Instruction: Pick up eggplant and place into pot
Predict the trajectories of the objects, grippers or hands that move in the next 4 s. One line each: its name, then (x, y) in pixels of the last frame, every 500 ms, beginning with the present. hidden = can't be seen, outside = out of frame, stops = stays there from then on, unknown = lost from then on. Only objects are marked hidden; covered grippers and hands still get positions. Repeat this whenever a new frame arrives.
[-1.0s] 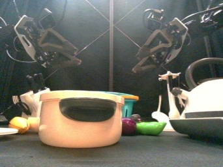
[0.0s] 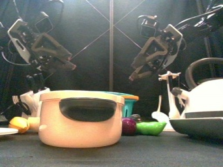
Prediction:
purple eggplant: (127, 127) (127, 127) (127, 127) (125, 127) (124, 124) (125, 109) (120, 97) (111, 88) (102, 79)
green pepper: (150, 128) (150, 128) (150, 127) (154, 127) (160, 127) stops
black-handled utensil: (132, 123) (133, 123) (135, 123) (135, 123) (136, 123) stops
robot's left gripper: (59, 54) (54, 63) (52, 64) (52, 63) (52, 64) (52, 64) (52, 63) (53, 64) (54, 62)
robot's right gripper: (140, 65) (131, 87) (129, 107) (123, 116) (123, 119) (124, 117) (131, 78) (112, 55) (98, 71)

